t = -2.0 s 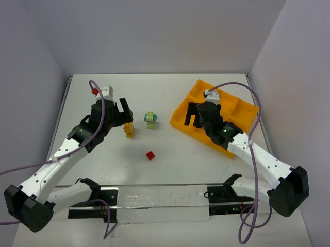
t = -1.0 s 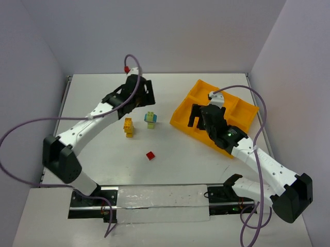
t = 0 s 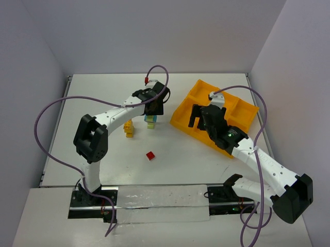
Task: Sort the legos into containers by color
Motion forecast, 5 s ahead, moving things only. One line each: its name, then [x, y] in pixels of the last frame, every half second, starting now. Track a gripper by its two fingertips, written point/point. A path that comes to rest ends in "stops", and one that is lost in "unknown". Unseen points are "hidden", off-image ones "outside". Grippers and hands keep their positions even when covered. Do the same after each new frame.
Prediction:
light green lego brick: [150, 116] [150, 116] [150, 116] [150, 112] [144, 100] [147, 101] [147, 100] [147, 100] [145, 102] [140, 104] [132, 105]
teal rounded lego piece: [151, 118] [151, 119] [151, 118] [152, 113] [150, 99] [154, 100] [154, 100] [154, 99] [154, 101] [157, 103] [158, 106]
light green lego brick: [151, 122] [151, 122] [151, 122] [154, 117] [155, 101] [159, 102] [160, 101] [160, 101] [161, 101] [164, 103] [164, 106]
light green lego brick: [151, 126] [151, 126] [151, 125] [155, 120] [159, 103] [163, 104] [163, 103] [164, 103] hidden hidden hidden
robot's left gripper: [144, 113]/[157, 113] [144, 115]/[155, 115] [147, 116]/[153, 116] [146, 108]/[152, 107] [143, 102]/[146, 100] [145, 101]/[148, 98] [146, 100]/[149, 98] [146, 100]/[148, 98] [145, 103]/[147, 100] [140, 104]/[143, 101] [127, 104]/[131, 101]
robot's right gripper: [191, 117]/[209, 119] [191, 118]/[209, 119] [191, 118]/[209, 120] [191, 119]/[209, 119] [178, 122]/[193, 118] [162, 118]/[175, 116] [157, 110]/[168, 108] [160, 107]/[165, 106] [160, 108]/[163, 107] [166, 110]/[169, 110] [167, 112]/[170, 112]

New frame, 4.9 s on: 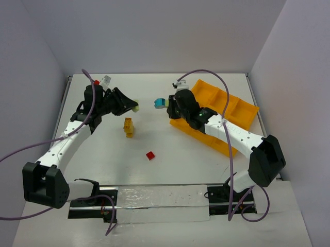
light green lego brick: [135, 106] [116, 99] [116, 102] [123, 105] [130, 103] [131, 103] [131, 103] [155, 103] [180, 103] [191, 108] [192, 114]
teal rounded lego piece: [160, 103] [146, 119] [147, 123] [150, 117] [150, 123] [149, 126] [149, 129] stops
light green lego brick: [167, 103] [151, 119] [152, 122] [155, 117] [155, 122] [155, 126] [155, 129] stops
robot's left gripper: [133, 106]/[137, 103] [112, 100]/[117, 97] [113, 102]/[118, 99] [120, 105]/[125, 102] [128, 103]/[134, 101] [128, 103]/[133, 100] [129, 103]/[134, 101] [149, 97]/[154, 95] [185, 96]/[191, 95] [187, 107]/[196, 105] [181, 106]/[193, 104]
robot's right gripper: [168, 111]/[171, 110] [156, 125]/[159, 124] [157, 128]/[159, 127] [160, 124]/[163, 123] [159, 129]/[162, 128] [159, 132]/[162, 130] [156, 131]/[167, 127] [190, 99]/[206, 100] [214, 102]/[231, 106] [213, 104]/[229, 108] [208, 106]/[224, 109]

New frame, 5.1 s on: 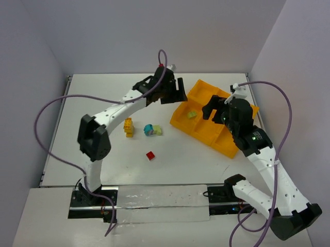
teal rounded lego piece: [148, 130] [148, 130] [148, 130] [148, 130] [147, 129] [145, 128] [145, 127] [145, 123] [151, 125] stops
light green lego brick: [155, 130] [155, 130] [155, 130] [154, 130] [152, 128] [152, 127] [152, 126] [152, 122] [158, 123] stops
light green lego brick: [159, 130] [159, 130] hidden hidden hidden hidden hidden [157, 122] [163, 124] stops
robot's left gripper: [174, 102]/[187, 100] [134, 106]/[148, 102] [120, 106]/[133, 100] [119, 108]/[133, 103] [119, 108]/[133, 103] [119, 108]/[133, 103] [119, 109]/[133, 104] [114, 105]/[130, 103] [121, 99]/[138, 107] [135, 117]/[147, 128] [145, 118]/[155, 131]
robot's right gripper: [203, 108]/[219, 110] [166, 131]/[181, 127] [155, 135]/[165, 131] [155, 133]/[164, 129] [155, 131]/[159, 129] [155, 129]/[158, 129] [154, 128]/[157, 127] [156, 124]/[159, 123] [162, 126]/[165, 125] stops

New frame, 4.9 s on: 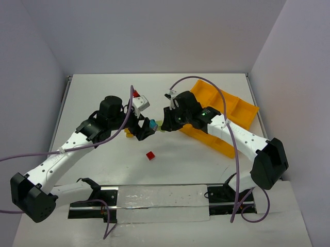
teal rounded lego piece: [153, 126] [153, 126] [153, 126] [153, 126] [152, 126] [152, 127] [147, 122] [145, 114] [148, 115] [150, 118] [151, 119]
light green lego brick: [159, 125] [159, 125] [159, 125] [159, 125] [158, 124] [157, 126] [151, 119] [149, 112] [153, 113] [158, 117] [159, 118]
light green lego brick: [163, 126] [163, 126] [163, 126] [163, 126] [163, 125] [169, 122] [181, 111] [187, 110] [181, 119] [180, 119] hidden
robot's left gripper: [145, 118]/[155, 131] [147, 118]/[156, 130] [149, 122]/[156, 131] [151, 124]/[155, 128] [151, 124]/[155, 128] [151, 124]/[155, 129] [144, 118]/[149, 121] [142, 112]/[148, 113] [145, 114]/[149, 114] [153, 118]/[154, 120] [154, 118]/[154, 121]
robot's right gripper: [162, 128]/[165, 127] [162, 128]/[164, 127] [162, 127]/[165, 126] [162, 127]/[165, 126] [163, 126]/[165, 125] [169, 124]/[172, 124] [184, 112]/[187, 112] [189, 107]/[192, 107] [182, 105]/[194, 105] [170, 113]/[177, 104] [165, 125]/[168, 113]

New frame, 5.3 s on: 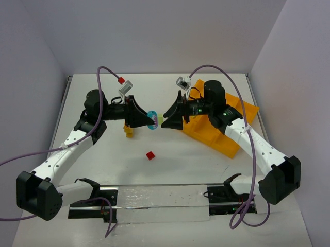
teal rounded lego piece: [152, 120] [151, 120] [151, 120] [147, 117] [144, 115] [144, 114] [147, 113] [151, 113] [151, 113] [149, 114] [148, 113]
light green lego brick: [160, 119] [159, 119] [160, 117] hidden hidden [189, 117] hidden hidden hidden [191, 119] [191, 119]
robot's left gripper: [154, 118]/[154, 121] [153, 118]/[153, 121] [152, 118]/[153, 121] [147, 117]/[149, 119] [143, 114]/[147, 115] [143, 113]/[147, 113] [145, 112]/[149, 113] [152, 113]/[154, 114] [152, 112]/[154, 114] [151, 112]/[152, 115] [149, 112]/[151, 115]
robot's right gripper: [161, 125]/[163, 116] [158, 123]/[158, 117] [157, 121]/[157, 118] [172, 109]/[177, 108] [184, 110]/[190, 110] [184, 110]/[192, 110] [180, 108]/[192, 108] [169, 113]/[177, 106] [155, 125]/[161, 117] [151, 125]/[154, 118] [149, 123]/[150, 120]

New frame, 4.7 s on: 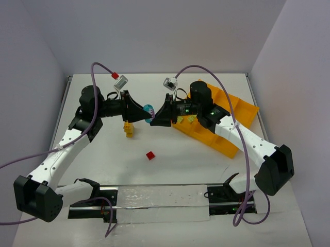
teal rounded lego piece: [148, 114] [148, 113] [148, 113] [148, 114] [154, 110] [195, 95] hidden hidden [200, 94] stops
robot's left gripper: [150, 112]/[151, 115] [149, 112]/[151, 115] [150, 112]/[151, 115] [150, 113]/[151, 116] [147, 108]/[152, 114] [127, 101]/[139, 98] [116, 108]/[131, 102] [114, 110]/[129, 104] [111, 111]/[127, 105] [100, 112]/[116, 104] [99, 113]/[115, 104]
robot's right gripper: [150, 123]/[151, 120] [149, 123]/[150, 120] [148, 123]/[149, 119] [147, 124]/[148, 120] [151, 120]/[154, 117] [196, 101]/[201, 101] [206, 101]/[211, 103] [202, 92]/[208, 94] [196, 84]/[207, 87] [152, 144]/[166, 138] [148, 158]/[160, 149]

